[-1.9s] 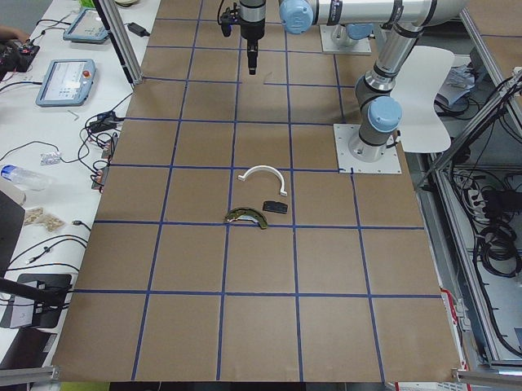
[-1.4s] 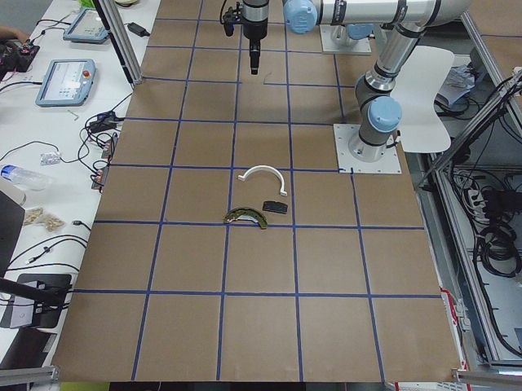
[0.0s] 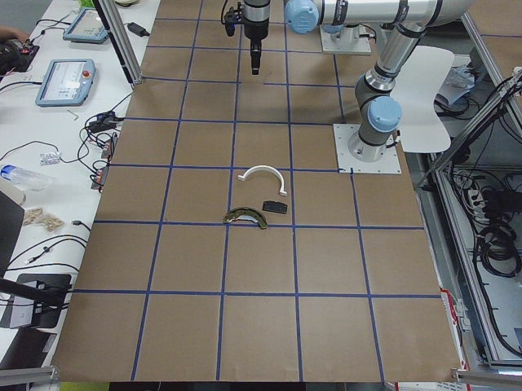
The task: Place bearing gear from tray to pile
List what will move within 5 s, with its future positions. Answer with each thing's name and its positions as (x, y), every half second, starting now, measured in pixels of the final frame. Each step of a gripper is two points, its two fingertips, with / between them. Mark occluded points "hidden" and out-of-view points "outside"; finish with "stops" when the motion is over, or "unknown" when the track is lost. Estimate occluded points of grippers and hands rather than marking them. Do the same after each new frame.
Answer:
robot's left gripper: (256, 75)/(256, 59) (256, 77)/(256, 60) (257, 77)/(257, 61) (257, 79)/(257, 63) (258, 80)/(259, 64) (259, 82)/(259, 66) (259, 85)/(259, 70) stops
robot's right gripper: outside outside outside outside outside outside outside outside outside (228, 2)/(225, 0) (234, 51)/(232, 49)

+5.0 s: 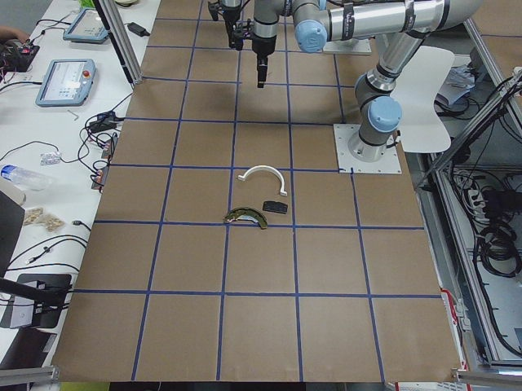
small black bearing gear: hidden hidden (242, 86) (242, 86) (242, 86) (242, 86) (242, 86) (242, 86) (242, 86) (238, 90) (227, 102)
robot's left gripper: (260, 89)/(260, 73) (261, 86)/(261, 71) (261, 88)/(261, 73) (255, 88)/(256, 72) (248, 85)/(252, 70) (244, 88)/(249, 74) (241, 90)/(245, 77) (241, 94)/(245, 82) (241, 94)/(244, 84) (242, 92)/(243, 88) (236, 87)/(237, 83)
robot's right gripper: (234, 51)/(232, 48) (245, 80)/(244, 76) (243, 76)/(239, 65) (239, 35)/(235, 23) outside outside outside outside outside outside outside

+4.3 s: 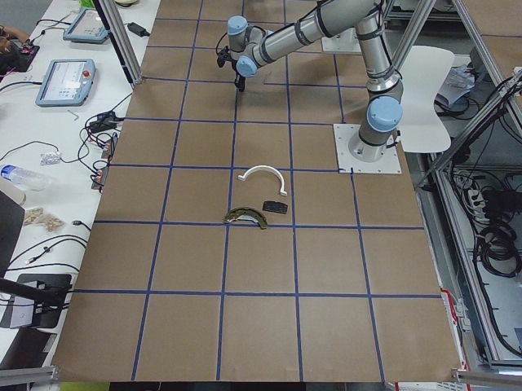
small black bearing gear: (242, 86) (232, 97) (221, 109) (210, 121) (220, 146) (232, 172) (241, 186) (247, 188) (253, 189) stops
robot's left gripper: (242, 93)/(244, 86) (240, 88)/(241, 84) (224, 91)/(225, 87) (211, 123)/(212, 119) (222, 167)/(223, 161) (235, 186)/(237, 180) (243, 189)/(244, 184) (248, 192)/(249, 187) (253, 192)/(254, 187) (253, 193)/(255, 185) (246, 197)/(251, 177)
robot's right gripper: outside outside outside outside outside outside outside outside outside (250, 19)/(248, 17) (243, 50)/(241, 47)

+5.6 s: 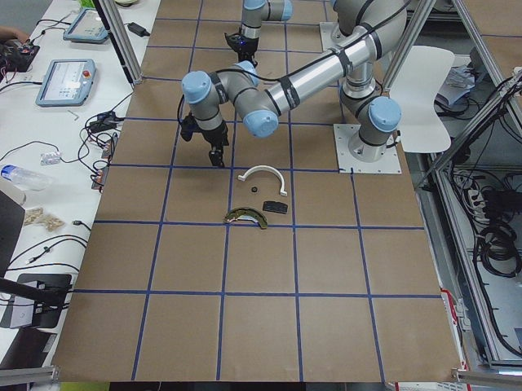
small black bearing gear: hidden hidden hidden (245, 90) (245, 90) (245, 90) (245, 90) (245, 90) (245, 90) (241, 90) (237, 98)
robot's left gripper: (224, 169)/(228, 148) (216, 126)/(219, 108) (218, 103)/(221, 87) (223, 87)/(226, 72) (229, 89)/(231, 75) (237, 95)/(239, 81) (242, 97)/(243, 84) (243, 97)/(244, 87) (244, 97)/(244, 88) (242, 93)/(242, 90) (230, 94)/(230, 91)
robot's right gripper: (246, 78)/(244, 76) (248, 82)/(243, 77) (246, 54)/(239, 43) (249, 13)/outside outside outside stops

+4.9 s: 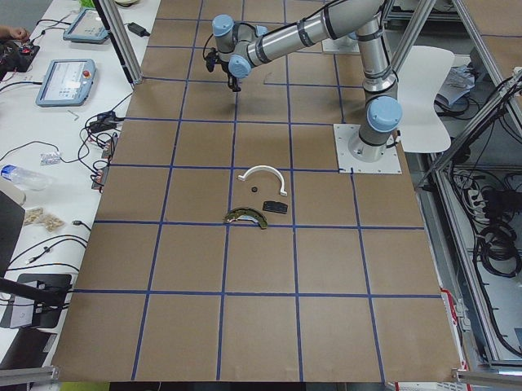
small black bearing gear: (238, 90) (235, 118) (231, 147) (228, 176) (234, 184) (241, 190) (247, 191) (249, 192) stops
robot's left gripper: (235, 92)/(235, 90) (216, 108)/(217, 104) (216, 147)/(218, 143) (225, 178)/(226, 174) (232, 187)/(234, 182) (239, 192)/(240, 188) (245, 193)/(246, 189) (247, 196)/(248, 192) (248, 196)/(249, 192) (251, 196)/(253, 189) (247, 200)/(251, 184)

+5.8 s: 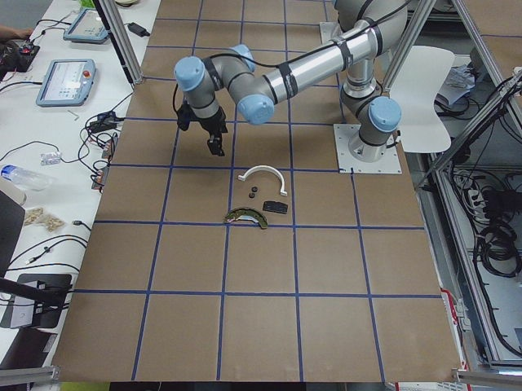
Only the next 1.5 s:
robot's left gripper: (222, 153)/(225, 132) (225, 93)/(228, 74) (236, 65)/(236, 47) (247, 61)/(247, 44)

